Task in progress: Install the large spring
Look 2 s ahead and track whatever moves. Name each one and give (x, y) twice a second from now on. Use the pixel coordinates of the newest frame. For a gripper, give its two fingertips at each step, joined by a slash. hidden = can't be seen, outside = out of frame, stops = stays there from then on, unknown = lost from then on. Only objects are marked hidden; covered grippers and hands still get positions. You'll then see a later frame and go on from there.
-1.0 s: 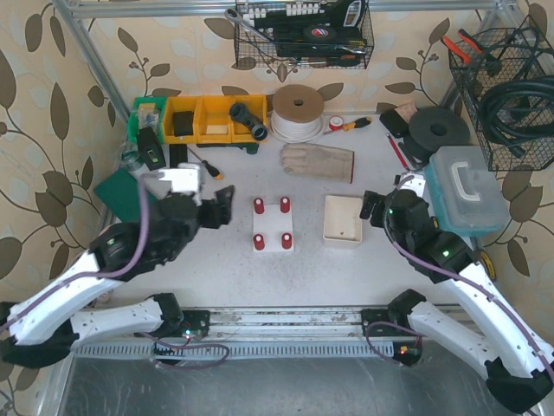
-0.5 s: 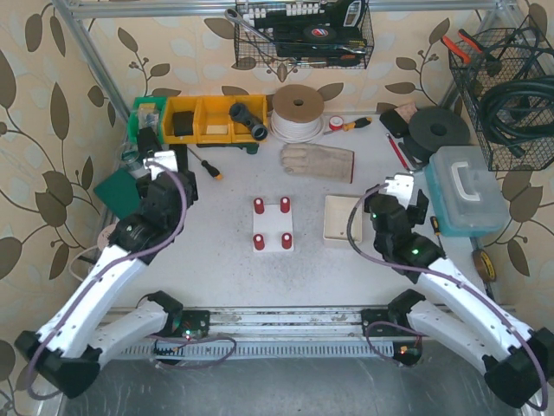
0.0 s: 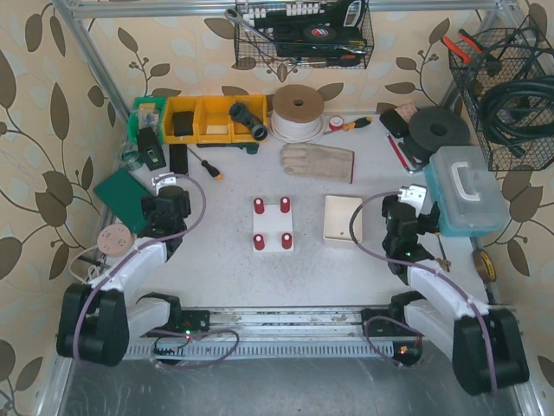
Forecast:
robot's left gripper: (148, 197)/(176, 193) (159, 200)/(186, 199) stops
robot's right gripper: (398, 195)/(434, 203) (384, 192)/(418, 195) (368, 185)/(401, 183) stops

